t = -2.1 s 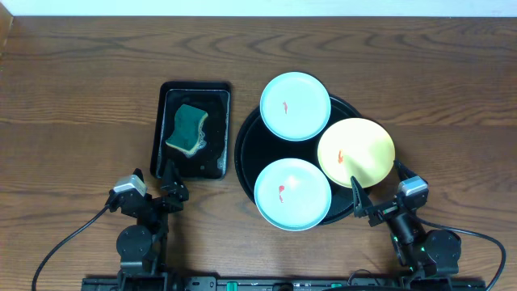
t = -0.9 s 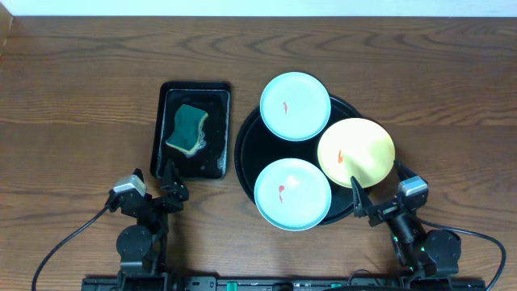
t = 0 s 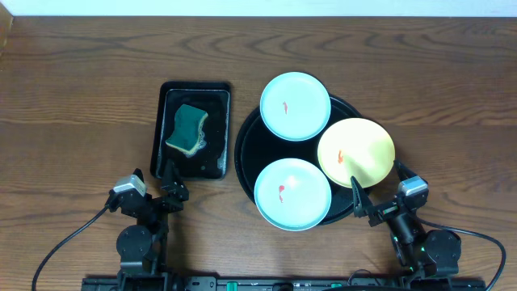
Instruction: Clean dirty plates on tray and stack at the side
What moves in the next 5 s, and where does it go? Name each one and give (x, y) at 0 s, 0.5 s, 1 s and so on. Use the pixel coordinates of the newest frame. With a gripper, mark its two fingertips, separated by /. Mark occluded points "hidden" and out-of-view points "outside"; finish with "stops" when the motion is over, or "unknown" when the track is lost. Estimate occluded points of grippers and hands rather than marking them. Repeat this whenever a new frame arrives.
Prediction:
robot's left gripper: (140, 170)/(170, 161) (140, 170)/(170, 161) (140, 170)/(170, 161) (140, 170)/(170, 161) (140, 170)/(170, 161) (156, 165)/(185, 162) (145, 153)/(177, 148) (155, 157)/(186, 146) (160, 170)/(197, 156) (163, 124)/(196, 118) (177, 129)/(198, 131)
robot's right gripper: (353, 177)/(392, 163) (353, 177)/(392, 163) (353, 177)/(392, 163) (353, 177)/(392, 163) (353, 177)/(393, 163) (346, 183)/(383, 164) (355, 183)/(397, 158) (353, 148)/(392, 132) (326, 154)/(357, 144) (321, 156)/(352, 145) (321, 155)/(353, 145)

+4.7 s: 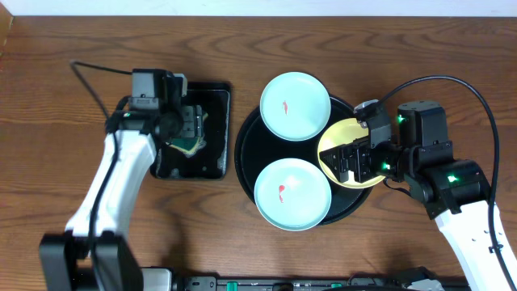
green and yellow sponge: (187, 129) (187, 130) (185, 134) (182, 138) (191, 138) (196, 138) (196, 137) (197, 138) (197, 129) (210, 130) (214, 143)
robot's left gripper: (173, 120)/(201, 120) (184, 133)/(191, 133) (178, 132)/(188, 132) (180, 143)/(191, 142) (202, 142)/(211, 141) (193, 144)/(205, 142) (186, 142)/(201, 138) (194, 144)/(196, 144) (188, 119)/(191, 118) (211, 131)/(214, 130) (212, 148)/(215, 148)
robot's right gripper: (321, 155)/(353, 145) (321, 154)/(353, 145) (321, 154)/(353, 145) (322, 154)/(355, 144) (322, 154)/(355, 145) (321, 152)/(355, 142) (321, 152)/(355, 142) (323, 151)/(354, 142) (323, 127)/(347, 123) (325, 149)/(347, 149) (318, 203)/(335, 202)

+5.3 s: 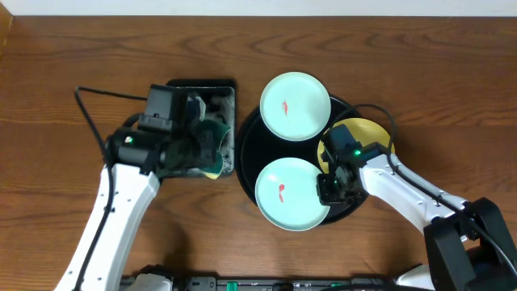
green and yellow sponge: (212, 149) (225, 152) (246, 158) (280, 166) (288, 171) (284, 167) (292, 165) (288, 167) (275, 167) hidden (200, 132)
mint green plate: (293, 194) (294, 185) (294, 179) (295, 179) (294, 179) (294, 176) (294, 175) (294, 175) (293, 175) (295, 179) (296, 179)
mint green plate: (295, 106) (295, 106) (295, 106) (296, 105) (298, 105) (306, 105) (311, 104) (309, 104) (307, 103) (301, 103) (297, 103)
yellow plate: (356, 153) (358, 148) (360, 145) (361, 144) (361, 145) (364, 150) (367, 152) (366, 151) (364, 150) (362, 145) (361, 143)
robot's left gripper: (208, 151)/(211, 151) (213, 159)/(216, 159) (250, 157)/(252, 157) (293, 176)/(295, 176) (288, 175)/(290, 175) (267, 169)/(269, 169) (293, 171)/(295, 170) (278, 175)/(280, 174) (256, 167)/(258, 167) (233, 145)/(236, 145) (191, 128)/(193, 128)
robot's right gripper: (326, 199)/(328, 199) (328, 181)/(328, 181) (330, 180)/(330, 180) (330, 180)/(330, 180) (330, 180)/(330, 180) (327, 181)/(327, 181) (331, 180)/(331, 180) (331, 180)/(331, 180) (326, 181)/(326, 181) (331, 182)/(331, 182) (332, 180)/(332, 180)

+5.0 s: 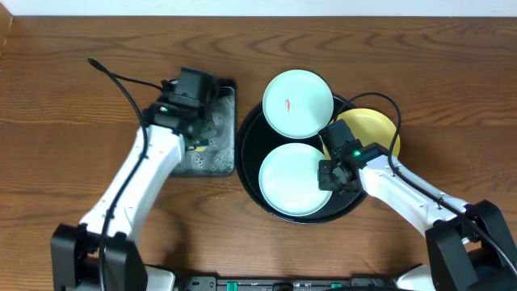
mint green plate: (296, 179) (305, 160) (304, 157) (303, 156) (302, 154) (305, 152) (306, 153) (308, 154) (335, 151) (434, 125) (455, 160)
robot's left gripper: (191, 128)/(193, 128) (200, 135)/(202, 135) stops
robot's right gripper: (332, 180)/(332, 180) (344, 153)/(344, 153) (341, 153)/(341, 153) (331, 156)/(331, 156) (330, 156)/(330, 156) (335, 154)/(335, 154) (335, 154)/(335, 154) (343, 148)/(343, 148) (377, 147)/(377, 147) (475, 153)/(475, 153) (486, 187)/(486, 187)

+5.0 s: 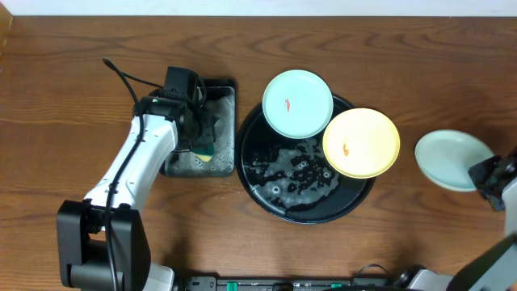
yellow plate: (361, 143) (361, 143) (361, 143) (362, 145) (356, 152) (338, 161) stops
robot's right gripper: (486, 187)/(486, 187) (452, 134)/(467, 150) (401, 137)/(419, 142) (401, 145)/(407, 147) (403, 158)/(403, 158) (365, 166)/(365, 166) (354, 161)/(359, 162) (359, 148)/(366, 147) (360, 151)/(365, 150) (369, 143)/(378, 141) (369, 143)/(369, 143)

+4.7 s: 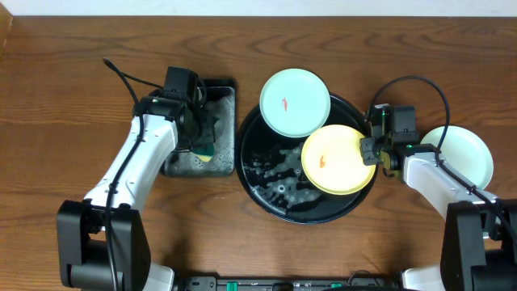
yellow plate: (338, 159) (333, 161) (327, 163) (322, 164) (318, 164) (319, 164) (313, 166) (308, 168) stops
robot's left gripper: (200, 138)/(203, 138) (200, 138)/(203, 137) (200, 138)/(203, 137) (200, 138)/(203, 138) (200, 138)/(203, 138) (200, 138)/(203, 138) (200, 140)/(202, 139) (196, 140)/(199, 139) (196, 145)/(198, 145) stops
robot's right gripper: (368, 144)/(374, 143) (369, 145)/(369, 145) (356, 163)/(362, 161) (353, 158)/(356, 157) (335, 154)/(339, 153) (352, 175)/(365, 177) (349, 168)/(349, 168) (339, 165)/(339, 165) stops

